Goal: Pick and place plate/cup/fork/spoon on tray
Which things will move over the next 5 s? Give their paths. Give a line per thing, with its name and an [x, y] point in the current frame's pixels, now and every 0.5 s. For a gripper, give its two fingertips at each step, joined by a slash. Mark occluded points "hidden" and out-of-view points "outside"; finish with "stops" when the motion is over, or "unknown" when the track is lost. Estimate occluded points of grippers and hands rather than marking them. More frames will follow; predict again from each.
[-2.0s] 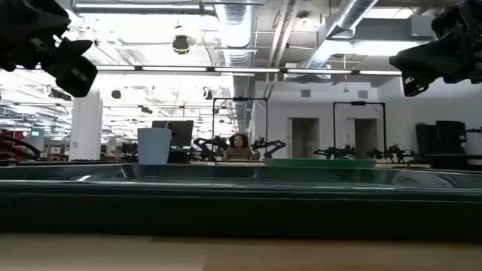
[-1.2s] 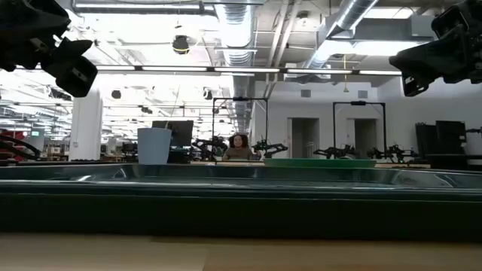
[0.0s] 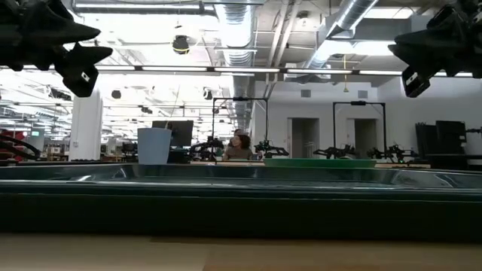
light blue cup: [154, 146] [154, 146] [154, 146] [154, 146] [154, 146] [154, 146] [151, 140] [149, 117] [154, 99] [154, 135] [157, 142]
robot's left gripper: [111, 53]/[100, 39] [125, 35]/[124, 22] [153, 34]/[161, 28] [150, 96]/[160, 94] [154, 124]/[162, 123] [142, 134]/[149, 133] [144, 140]/[144, 140] [146, 104]/[146, 104] [154, 88]/[154, 88] [158, 126]/[158, 126] [156, 134]/[156, 134]
robot's right gripper: [399, 41]/[392, 50] [392, 38]/[386, 48] [377, 54]/[375, 70] [375, 65]/[375, 80] [375, 65]/[375, 81] [375, 67]/[376, 83] [375, 67]/[376, 83] [375, 68]/[376, 83] [375, 68]/[376, 84] [376, 71]/[376, 86] [376, 73]/[377, 88]

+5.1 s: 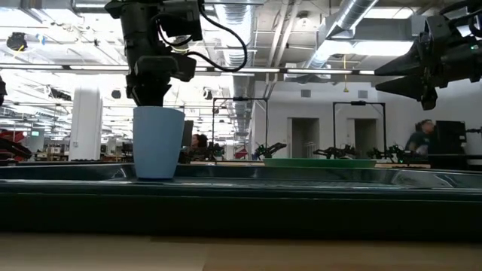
green plate: [320, 163] [320, 163] [320, 163] [320, 163] [320, 163] [320, 163] [320, 163] [318, 163] [316, 151] [316, 120] [313, 96]
robot's left gripper: [156, 133]/[156, 133] [152, 135]/[153, 135] [149, 135]/[151, 135] [162, 124]/[164, 123] [195, 66]/[201, 58] [212, 25]/[220, 13] [204, 36]/[213, 26] [205, 35]/[214, 26] [213, 43]/[220, 37] [248, 73]/[256, 60] [244, 79]/[258, 61]
robot's right gripper: [376, 73]/[377, 88] [376, 73]/[377, 88] [376, 73]/[377, 88] [376, 77]/[378, 92] [371, 94]/[378, 105] [362, 112]/[372, 116] [363, 142]/[376, 144] [360, 167]/[374, 168] [360, 164]/[361, 164] [354, 122]/[354, 122] [354, 96]/[354, 96]

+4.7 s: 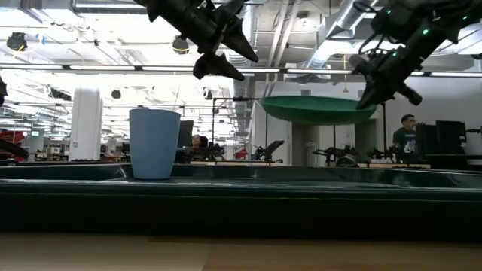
green plate: [318, 110] [310, 87] [304, 86] [298, 86] [290, 72] [262, 47] [211, 39] [161, 32] [131, 88] [114, 136] [107, 148]
robot's left gripper: [245, 79]/[257, 63] [242, 80]/[257, 63] [249, 91]/[260, 79] [249, 90]/[250, 90] [243, 73]/[243, 73] [217, 28]/[217, 28] outside [67, 42]/[69, 40] [61, 87]/[62, 87] [53, 143]/[53, 143] [58, 147]/[60, 146]
robot's right gripper: [356, 108]/[356, 108] [349, 90]/[349, 90] [346, 85]/[346, 85] [341, 88]/[344, 91] [339, 74]/[351, 86] [351, 54]/[358, 70] [358, 66]/[367, 80] stops

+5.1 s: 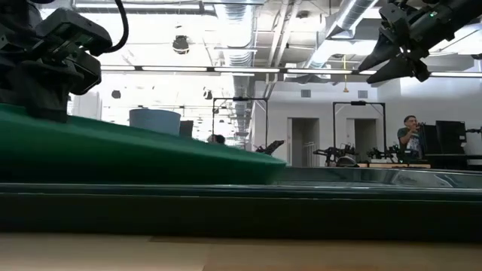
green plate: [105, 151] [121, 157] [133, 161] stops
robot's left gripper: [56, 150]/[60, 148] [53, 155]/[75, 140] [59, 158]/[88, 138] [94, 81]/[117, 46] [158, 59]/[168, 34] [210, 90]/[221, 78] [239, 128]/[248, 126] [226, 142]/[235, 144] [220, 156]/[228, 160] [218, 160]/[225, 165] [216, 170]/[222, 176]
robot's right gripper: [360, 69]/[368, 81] [361, 69]/[369, 82] [361, 69]/[369, 82] [358, 75]/[367, 87] [339, 87]/[348, 96] [338, 95]/[347, 102] [342, 100]/[351, 106] stops

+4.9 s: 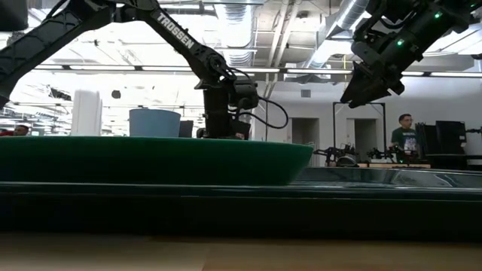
fork with orange handle: hidden hidden hidden [249, 90] hidden [392, 85] [381, 118] [378, 149] [384, 165] [383, 173] [378, 173]
robot's left gripper: [216, 170]/[223, 176] [219, 173]/[220, 174] [228, 152]/[229, 152] [265, 91]/[265, 91] [308, 34]/[308, 34] [369, 60]/[369, 60] [377, 119]/[377, 119] [354, 148]/[354, 148] [363, 161]/[363, 161] [364, 170]/[364, 170] [365, 172]/[368, 171]
robot's right gripper: [342, 100]/[351, 106] [341, 99]/[350, 105] [342, 100]/[351, 106] [374, 109]/[385, 115] [384, 108]/[395, 112] [383, 108]/[393, 111] [382, 107]/[392, 111] stops

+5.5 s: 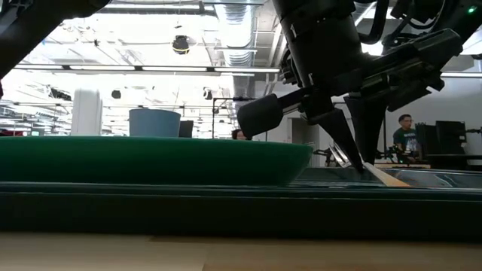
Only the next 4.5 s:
fork with orange handle: [375, 172] [356, 179] stops
robot's left gripper: [363, 170]/[367, 169] [356, 171]/[373, 166] [359, 111]/[384, 100] [266, 48]/[280, 44] [219, 117]/[235, 120] [214, 129]/[224, 131] [207, 154]/[217, 156] [204, 163]/[213, 163] stops
robot's right gripper: [381, 106]/[389, 110] [381, 106]/[389, 110] [381, 106]/[389, 110] [380, 111]/[389, 113] [362, 114]/[372, 117] [357, 124]/[367, 125] stops

